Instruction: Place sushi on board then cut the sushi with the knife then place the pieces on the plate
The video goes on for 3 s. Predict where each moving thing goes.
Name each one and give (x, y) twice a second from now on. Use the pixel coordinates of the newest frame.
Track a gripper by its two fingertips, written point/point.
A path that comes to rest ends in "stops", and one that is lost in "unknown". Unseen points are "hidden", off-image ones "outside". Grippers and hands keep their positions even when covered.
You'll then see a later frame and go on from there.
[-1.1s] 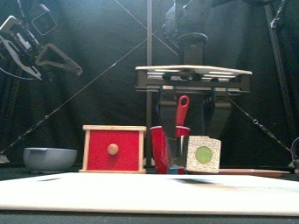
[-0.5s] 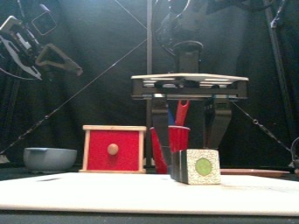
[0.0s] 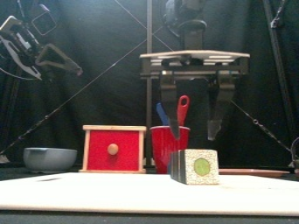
left gripper: (81, 72)/(78, 75) (81, 72)/(78, 75) (82, 75)/(80, 77) (85, 79)/(83, 81) (85, 81)/(82, 83) (83, 84)/(81, 86) (83, 86)/(80, 87)
right gripper: (177, 139)/(211, 139) (185, 63)/(207, 72) (185, 66)/(190, 68) (181, 80)/(183, 81) (176, 99)/(178, 100) (177, 110)/(178, 110) (179, 116)/(180, 116)

